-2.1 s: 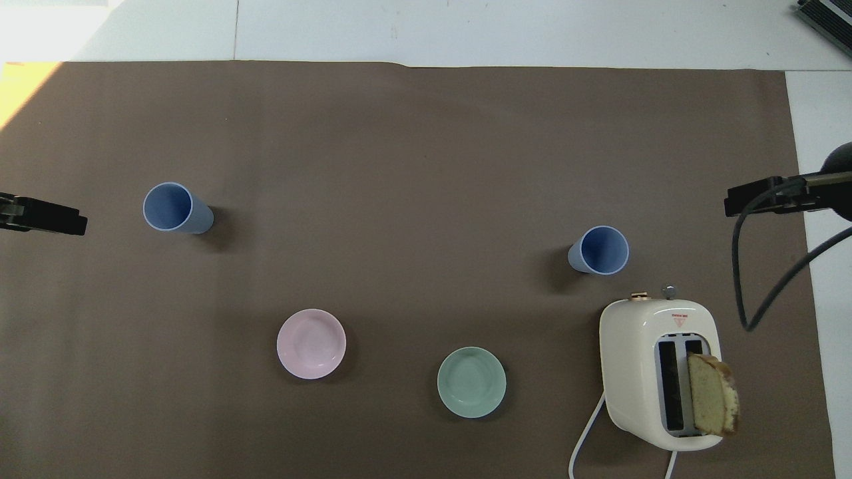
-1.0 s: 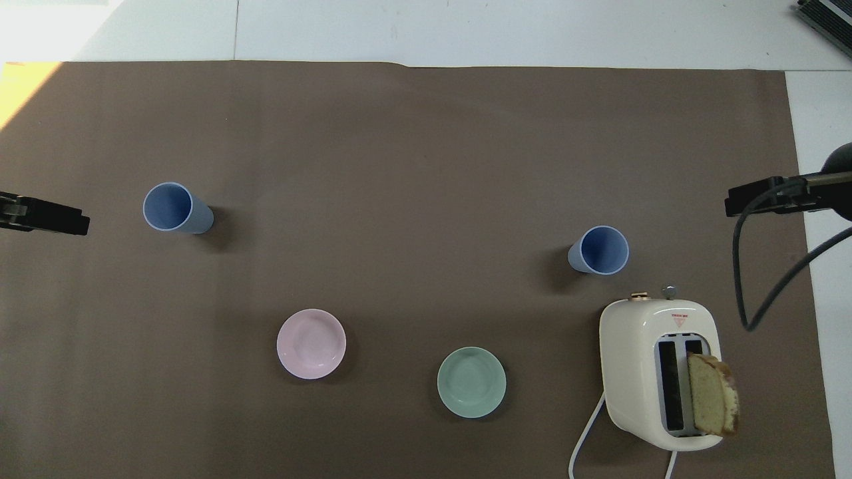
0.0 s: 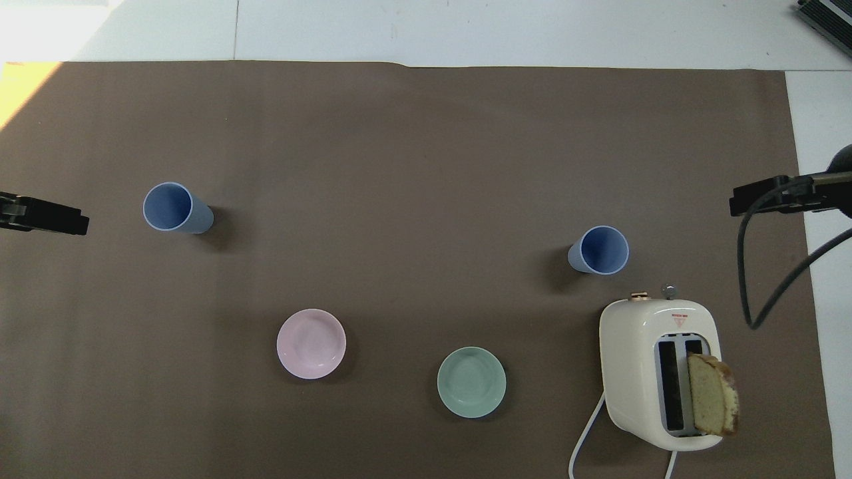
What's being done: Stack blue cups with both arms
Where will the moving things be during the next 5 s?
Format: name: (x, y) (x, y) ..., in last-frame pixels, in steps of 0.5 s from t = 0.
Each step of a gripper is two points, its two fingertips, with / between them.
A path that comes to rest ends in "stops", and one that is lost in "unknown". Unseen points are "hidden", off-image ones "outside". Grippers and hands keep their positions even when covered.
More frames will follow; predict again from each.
robot's left gripper: (78, 224)/(2, 215) (78, 224)/(2, 215) (78, 225)/(2, 216) (78, 225)/(2, 216) (78, 225)/(2, 216) (77, 224)/(2, 215) (75, 208)/outside (79, 201)/(7, 187) (85, 208)/(17, 195) (120, 207)/(61, 196) (156, 211)/(103, 202)

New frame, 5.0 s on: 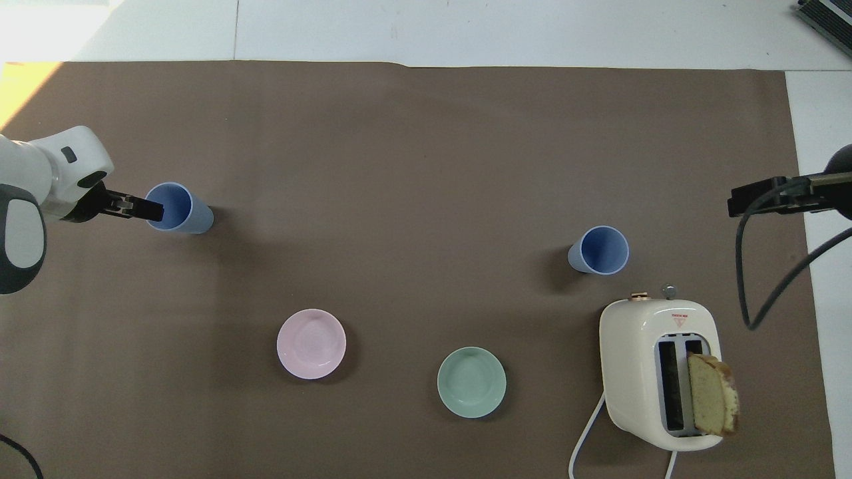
blue cup: (177, 209) (177, 209) (179, 209) (188, 204) (222, 195) (314, 213) (388, 244) (406, 258) stops
robot's left gripper: (155, 212)/(102, 203) (167, 204)/(116, 197) (168, 207)/(148, 204) (164, 201)/(162, 201) (195, 188)/(193, 187) (300, 214)/(297, 214) (376, 249)/(374, 249) (387, 257)/(383, 257) (398, 243)/(353, 245) (291, 227)/(233, 225) (147, 203)/(80, 199)
robot's right gripper: (812, 203)/(735, 207) (812, 203)/(735, 207) (812, 203)/(735, 207) (812, 203)/(735, 207) (812, 203)/(735, 207) (812, 203)/(735, 208) (810, 205)/(734, 209) (810, 207)/(734, 211) (781, 206)/(711, 209) (709, 223)/(650, 227) (659, 229)/(608, 234)

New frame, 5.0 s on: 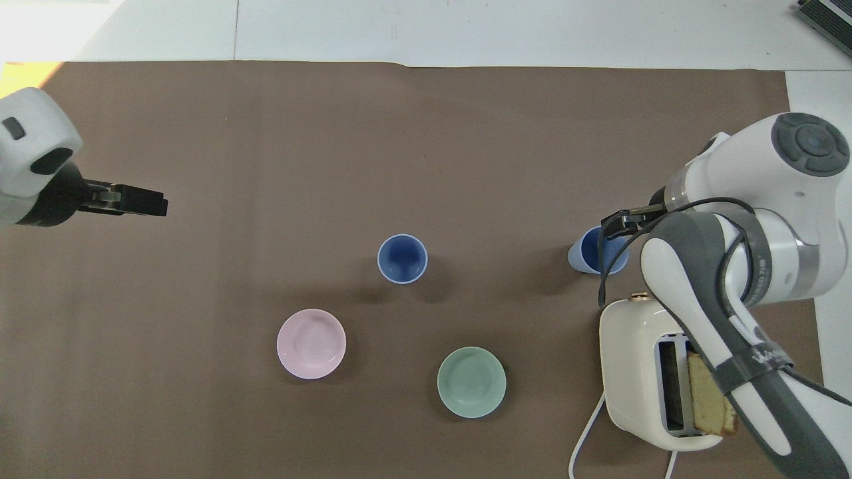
blue cup: (599, 250) (599, 250) (598, 249) (582, 238) (540, 216) (471, 212) (406, 233) (403, 240) (404, 245) (404, 251) (402, 257)
robot's left gripper: (158, 205)/(92, 201) (78, 207)/(2, 201) stops
robot's right gripper: (662, 228)/(611, 233) (649, 237)/(600, 243) (626, 241)/(610, 243) (617, 239)/(614, 240) (597, 215)/(594, 215) (493, 213)/(490, 212) (422, 252)/(419, 251) (431, 250)/(428, 249) (434, 258)/(431, 257) (436, 261)/(426, 257) (459, 266)/(410, 249)

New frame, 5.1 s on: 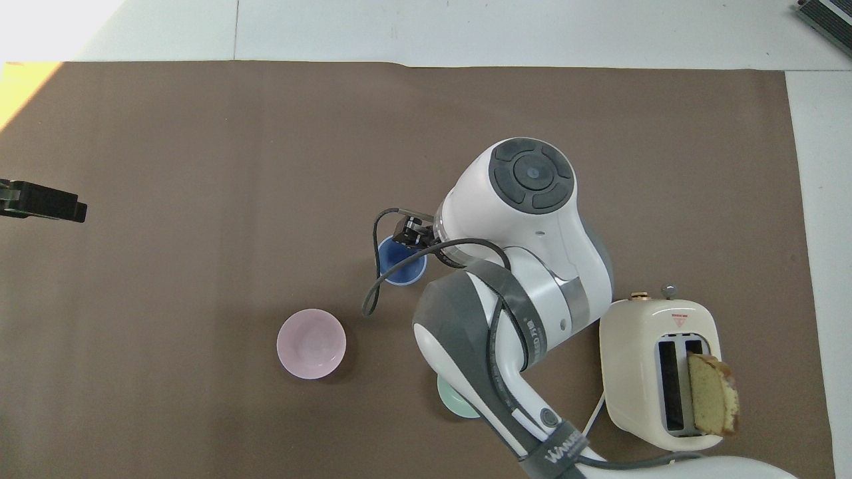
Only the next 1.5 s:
robot's right gripper: (466, 266)/(413, 247) (584, 234)/(522, 212) (760, 225)/(682, 214) (813, 215)/(737, 213)

